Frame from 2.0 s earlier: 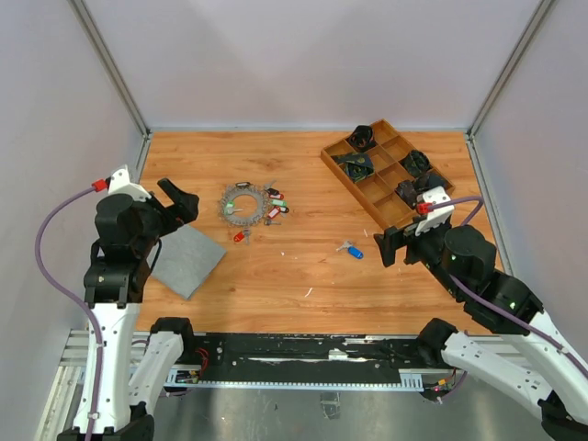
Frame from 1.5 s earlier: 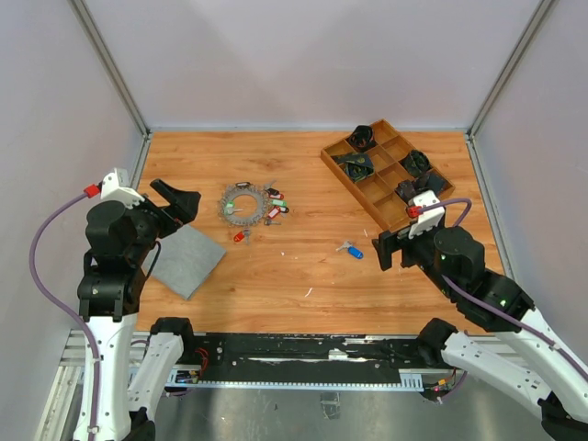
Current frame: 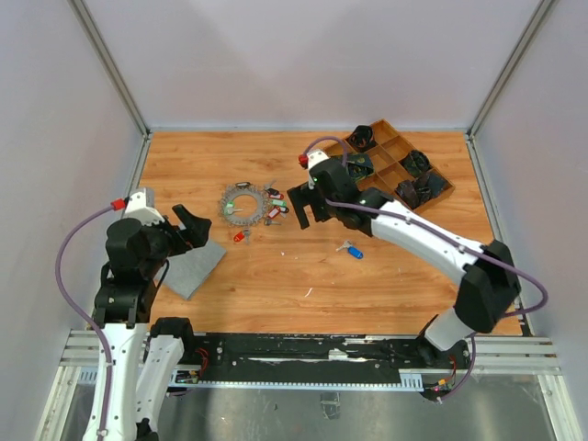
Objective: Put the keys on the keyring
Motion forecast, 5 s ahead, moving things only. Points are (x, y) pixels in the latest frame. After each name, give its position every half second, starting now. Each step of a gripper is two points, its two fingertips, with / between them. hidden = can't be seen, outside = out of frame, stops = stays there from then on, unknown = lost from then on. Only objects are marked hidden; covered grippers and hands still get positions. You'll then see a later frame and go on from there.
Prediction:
large metal keyring with tagged keys: (247, 205) (247, 205) (247, 205) (248, 204) (266, 225) (285, 248) (294, 262) (302, 275) stops
key with red tag: (242, 236) (242, 236) (242, 236) (242, 236) hidden hidden hidden (302, 288) stops
robot's left gripper: (180, 227)/(209, 219) (177, 221)/(206, 215) (177, 220)/(207, 213) (177, 220)/(206, 213) (177, 220)/(206, 213) (189, 222)/(216, 215) (242, 251)/(262, 247) (264, 262)/(277, 260) (273, 259)/(285, 257) (270, 264)/(279, 263) (273, 266)/(278, 265)
robot's right gripper: (300, 215)/(329, 200) (274, 212)/(290, 204) (252, 215)/(261, 210) (257, 222)/(262, 219) (280, 235)/(280, 234) (317, 287)/(321, 282) (318, 276)/(329, 267) (330, 281)/(341, 273) stops

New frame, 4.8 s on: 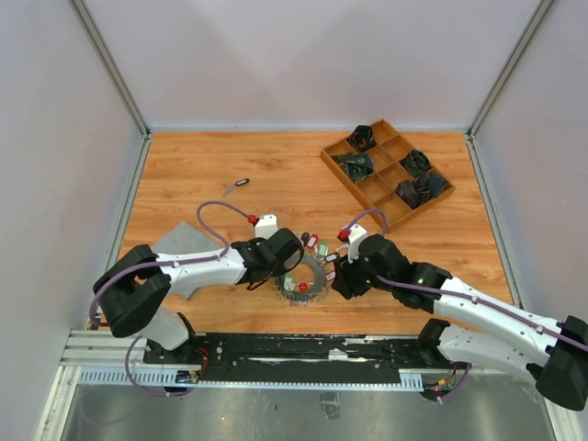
large metal keyring with tagged keys: (302, 275) (300, 275) (294, 264) (298, 273) (302, 295) (301, 302) (301, 303) (300, 304) (302, 292) (301, 289) (307, 289)
key with red tag: (301, 288) (299, 286) (281, 285) hidden (304, 322) hidden (298, 316) (294, 315) hidden hidden hidden
robot's left gripper: (272, 265)/(279, 264) (274, 263)/(274, 263) (275, 241)/(275, 241) (295, 245)/(295, 245) (302, 273)/(302, 273) (299, 277)/(299, 277) (299, 278)/(299, 278) (299, 280)/(299, 280) (292, 257)/(295, 277) (297, 261)/(299, 273) (303, 268)/(303, 272)
robot's right gripper: (333, 284)/(343, 277) (333, 284)/(344, 276) (336, 276)/(351, 264) (342, 263)/(352, 248) (323, 272)/(324, 265) (308, 284)/(308, 275) (302, 285)/(302, 277) (299, 283)/(299, 282) (304, 277)/(304, 277) (306, 273)/(306, 272) (307, 273)/(307, 272)

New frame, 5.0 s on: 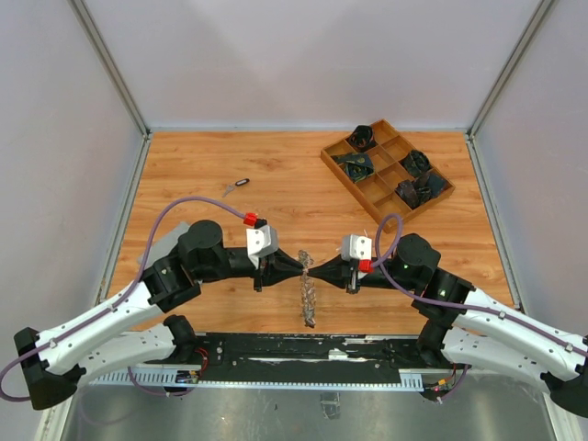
large metal keyring with tagged keys: (307, 289) (306, 288) (303, 286) (312, 283) (318, 269) (308, 277) (305, 282) (305, 283) (303, 280) (308, 276) (306, 272)
robot's left gripper: (303, 268)/(304, 272) (305, 272)/(305, 272) (303, 272)/(303, 272) (311, 261)/(311, 261) (320, 246)/(320, 246) (306, 260)/(306, 260) (306, 263)/(306, 263) (306, 263)/(306, 263) (306, 265)/(306, 265) (306, 241)/(308, 252) (307, 234)/(309, 244)
robot's right gripper: (307, 273)/(307, 272) (307, 273)/(307, 272) (322, 277)/(323, 264) (324, 266)/(325, 256) (328, 276)/(328, 264) (320, 270)/(321, 258) (306, 262)/(307, 253) (308, 268)/(309, 261) (306, 266)/(306, 265) (308, 260)/(308, 260) (309, 245)/(309, 245)

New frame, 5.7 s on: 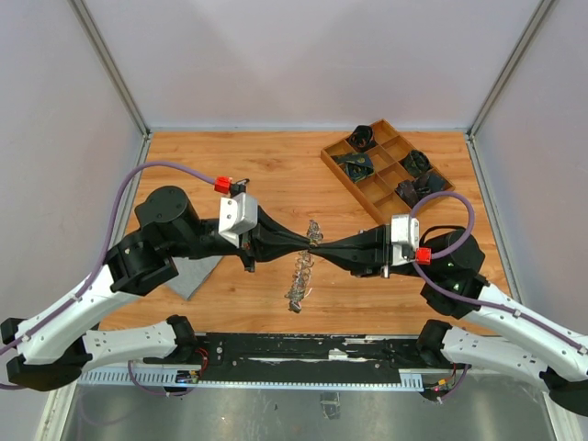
large metal keyring with tagged keys: (303, 267) (317, 275) (306, 275) (311, 275) (314, 278) (318, 271) (319, 271) (314, 269) stops
robot's left gripper: (312, 245)/(312, 245) (314, 252)/(314, 252) (313, 254)/(313, 254) (314, 257)/(314, 257) (307, 241)/(308, 253) (313, 240)/(314, 256) (317, 242)/(317, 251) (317, 246)/(317, 246) (317, 245)/(317, 245) (313, 246)/(313, 246) (311, 247)/(311, 247)
robot's right gripper: (309, 248)/(309, 247) (319, 254)/(319, 246) (316, 263)/(316, 253) (315, 258)/(315, 257) (317, 251)/(317, 251) (318, 246)/(318, 246) (318, 247)/(318, 246) (318, 246)/(318, 245) (329, 246)/(332, 231) (355, 223)/(363, 218) (352, 249)/(360, 251)

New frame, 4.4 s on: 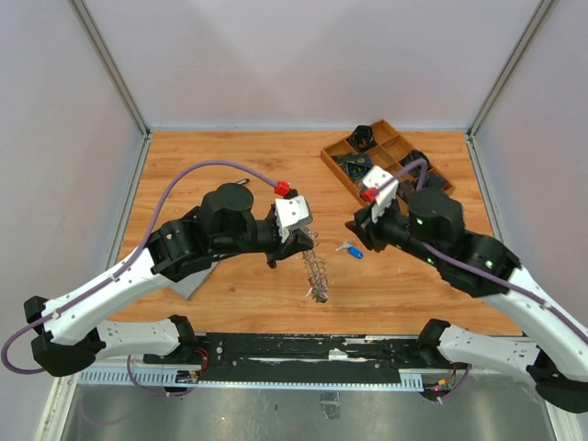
large metal keyring with tagged keys: (314, 266) (315, 269) (308, 266) (309, 265) (311, 263) (309, 263) (306, 264) (312, 255) (316, 250) (320, 245) (324, 242)
key with blue tag: (351, 250) (351, 250) (351, 250) (351, 250) (350, 250) (350, 250) (347, 237) (349, 227) (346, 229) (343, 231) (337, 227)
key with red tag: hidden hidden (296, 280) hidden hidden (302, 277) (297, 280) hidden hidden (313, 264) hidden
robot's left gripper: (313, 245)/(313, 245) (312, 249)/(312, 249) (310, 244)/(310, 244) (308, 244)/(308, 244) (307, 244)/(307, 244) (307, 244)/(307, 244) (307, 243)/(307, 243) (311, 233)/(311, 233) (317, 219)/(317, 219) (324, 219)/(324, 219) (324, 219)/(324, 219)
robot's right gripper: (346, 222)/(353, 214) (355, 250)/(365, 251) (349, 244)/(356, 247) (350, 246)/(356, 248) (349, 243)/(353, 244) (349, 243)/(350, 244) (348, 231)/(348, 231) (355, 218)/(356, 218) (356, 221)/(356, 221) (348, 218)/(348, 218) (335, 217)/(335, 216)

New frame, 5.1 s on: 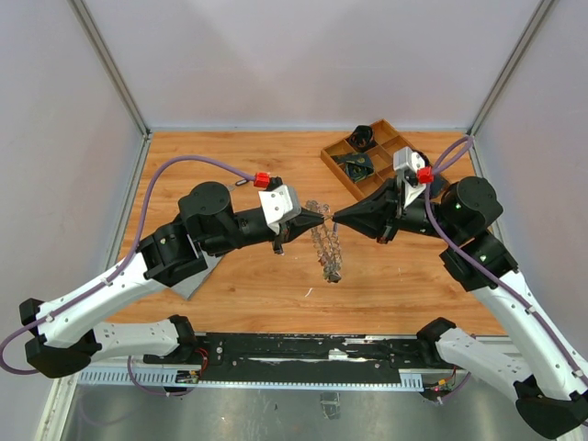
large metal keyring with tagged keys: (324, 242) (324, 242) (324, 242) (324, 242) (321, 243) (322, 246) (329, 259) (326, 260) (324, 257) (331, 259) (334, 260)
key with blue tag: (334, 226) (333, 226) (332, 226) (332, 226) (331, 227) (332, 232) (335, 241) (334, 242) (335, 244) (339, 244) (344, 246)
key with red tag: hidden hidden hidden (318, 261) (312, 263) (314, 265) (324, 283) (319, 283) (313, 277) (324, 279) (324, 277)
robot's left gripper: (324, 219)/(324, 219) (324, 219)/(324, 219) (323, 219)/(323, 219) (323, 220)/(323, 220) (324, 220)/(324, 220) (322, 222)/(322, 222) (325, 232)/(325, 232) (327, 234)/(327, 234) (328, 234)/(328, 234) (328, 230)/(329, 237) (330, 226)/(332, 237)
robot's right gripper: (334, 215)/(334, 215) (331, 212)/(331, 212) (330, 212)/(330, 212) (332, 213)/(332, 213) (333, 216)/(335, 211) (338, 224)/(339, 215) (335, 234)/(334, 225) (332, 234)/(331, 225) (331, 234)/(330, 231) (332, 233)/(332, 233) (339, 237)/(339, 236)

